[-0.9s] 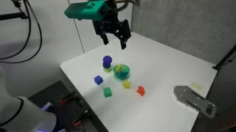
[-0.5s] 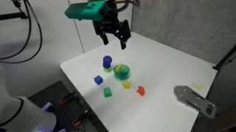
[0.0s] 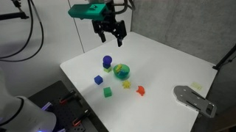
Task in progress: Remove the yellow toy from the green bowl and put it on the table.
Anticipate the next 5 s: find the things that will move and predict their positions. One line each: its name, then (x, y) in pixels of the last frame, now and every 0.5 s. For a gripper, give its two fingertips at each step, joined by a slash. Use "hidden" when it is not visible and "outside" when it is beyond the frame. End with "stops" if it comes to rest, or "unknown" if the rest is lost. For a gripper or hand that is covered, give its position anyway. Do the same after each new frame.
gripper: (120, 47)/(105, 43) (118, 48)/(105, 43) (120, 51)/(109, 46) (123, 55)/(114, 50) (125, 61)/(116, 56) (125, 65)/(117, 61) (124, 69)/(116, 64) (124, 69)/(117, 65) (122, 68)/(118, 66) (121, 67)/(118, 65) (123, 63)/(119, 61)

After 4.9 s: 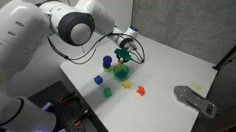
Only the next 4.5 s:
yellow toy figure: (119, 65) (122, 60) (131, 59) (137, 70) (134, 84) (133, 93) (132, 102) (132, 104) stops
gripper: (122, 64)/(119, 62) (125, 58)/(121, 56) (134, 58)/(130, 56) (141, 70)/(137, 67) (139, 82)/(135, 79) (141, 83)/(131, 77) (140, 75)/(130, 68) (136, 64)/(125, 59) (127, 56)/(116, 51) (116, 46)/(104, 41)

